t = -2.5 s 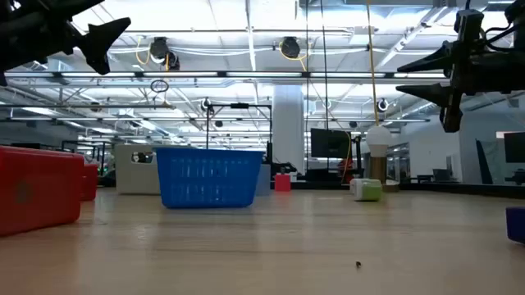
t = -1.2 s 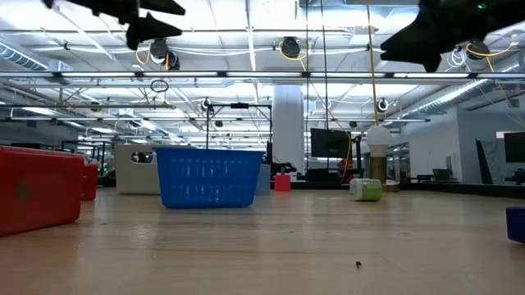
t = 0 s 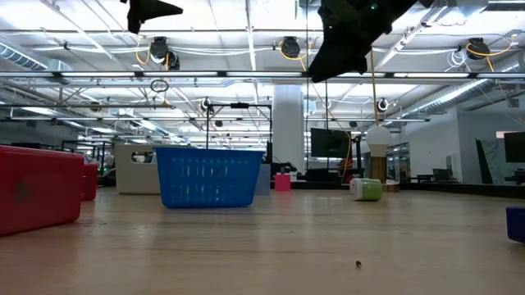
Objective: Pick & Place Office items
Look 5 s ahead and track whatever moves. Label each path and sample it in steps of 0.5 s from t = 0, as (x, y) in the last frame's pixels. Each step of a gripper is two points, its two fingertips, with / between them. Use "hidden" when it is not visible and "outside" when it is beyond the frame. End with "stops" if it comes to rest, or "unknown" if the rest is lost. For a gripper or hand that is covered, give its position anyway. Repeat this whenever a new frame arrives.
gray box: (260, 179) (260, 179) (260, 179) (260, 179) (260, 179) (260, 179) (260, 179) (259, 177) (258, 175) (254, 144) (249, 94)
robot's left gripper: (183, 9)/outside (167, 13)/outside (165, 19)/outside (165, 15)/outside (165, 16)/outside (164, 18)/outside (164, 19)/outside (163, 22)/outside (163, 21)/outside (164, 20)/outside (165, 16)/outside
robot's right gripper: (306, 73)/(311, 79) (285, 89)/(294, 98) (275, 120)/(290, 126) (265, 143)/(281, 149) (259, 149)/(276, 156) (255, 147)/(271, 153) (248, 172)/(265, 177) (244, 183)/(260, 188) (249, 185)/(256, 187) (245, 123)/(251, 128) (247, 73)/(252, 79)

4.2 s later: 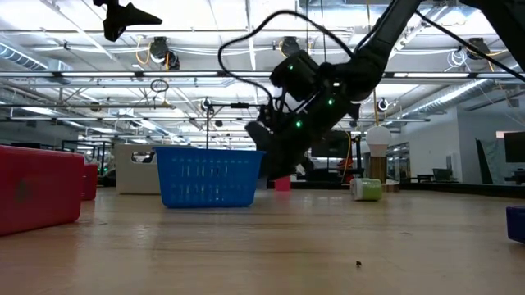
gray box: (258, 174) (252, 124) (246, 75) (210, 75) (187, 102) (189, 125) (190, 130) hidden hidden hidden hidden
robot's left gripper: (163, 21)/outside (164, 20)/outside (167, 11)/outside (168, 7)/outside (168, 8)/outside (168, 8)/outside (168, 9)/outside (168, 9)/outside (168, 9)/outside (168, 9)/outside (169, 5)/outside
robot's right gripper: (245, 176)/(252, 179) (249, 90)/(254, 95) (243, 71)/(248, 77) (202, 70)/(207, 76) (179, 107)/(185, 112) (189, 129)/(195, 132) (184, 129)/(190, 133) (182, 128)/(192, 133) (183, 108)/(193, 114) (199, 101)/(210, 109) (228, 90)/(240, 99)

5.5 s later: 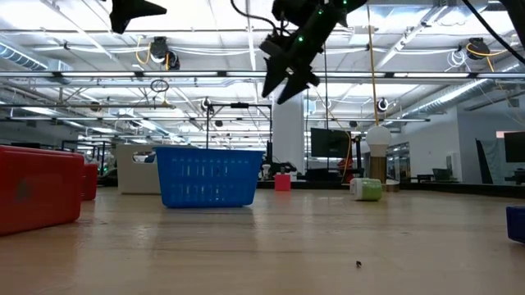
robot's left gripper: (167, 11)/outside (166, 15)/outside (167, 17)/outside (173, 29)/(177, 8) (187, 35)/(192, 14) (191, 22)/outside (191, 19)/outside (192, 17)/outside (191, 24)/(195, 2) (190, 25)/(195, 1) (192, 21)/outside
robot's right gripper: (266, 97)/(280, 104) (304, 105)/(320, 114) (329, 136)/(343, 145) (323, 157)/(336, 163) (319, 154)/(328, 155) (311, 154)/(319, 157) (286, 155)/(295, 160) (286, 156)/(297, 162) (290, 171)/(300, 177) (289, 171)/(295, 173) (294, 170)/(299, 169)

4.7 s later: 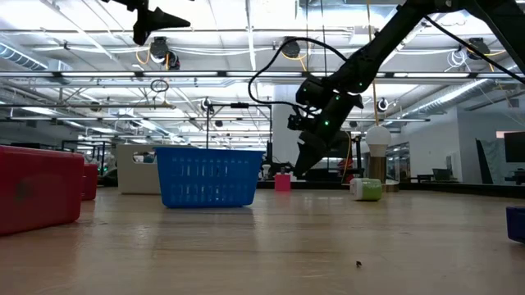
small pink bottle: (282, 182) (282, 182) (282, 182) (281, 182) (279, 181) (276, 159) (274, 117) (264, 61) (262, 16) hidden hidden
robot's left gripper: (191, 23)/outside (192, 21)/outside (192, 21)/outside (192, 20)/outside (192, 19)/outside (192, 19)/outside outside outside (229, 3)/outside outside outside
robot's right gripper: (295, 174)/(300, 174) (289, 169)/(294, 167) (278, 177)/(283, 179) (275, 179)/(280, 180) (278, 183)/(280, 183) (276, 170)/(279, 171) (274, 117)/(277, 121) (262, 56)/(266, 64) (252, 16)/(255, 27) outside outside

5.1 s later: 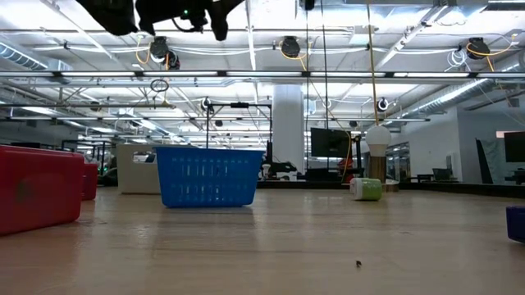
small pink bottle: hidden hidden hidden hidden hidden hidden hidden hidden hidden (197, 28) (184, 50)
robot's left gripper: outside outside outside outside outside outside outside outside outside (215, 14)/outside (186, 58)/(189, 44)

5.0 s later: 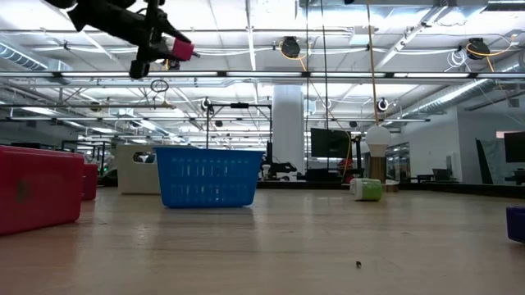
small pink bottle: (184, 50) (163, 85) (150, 120) (150, 145) hidden hidden hidden hidden hidden hidden hidden
robot's left gripper: (186, 58)/(189, 44) (164, 91)/(172, 82) (151, 127)/(160, 123) (158, 150)/(167, 149) (166, 157)/(175, 157) (166, 158)/(180, 158) (165, 154)/(187, 147) (158, 97)/(173, 87) (142, 50)/(157, 33) (111, 46)/(127, 31) (90, 79)/(109, 71)
robot's right gripper: outside outside outside outside outside outside outside outside outside outside/(304, 19) outside/(300, 4)

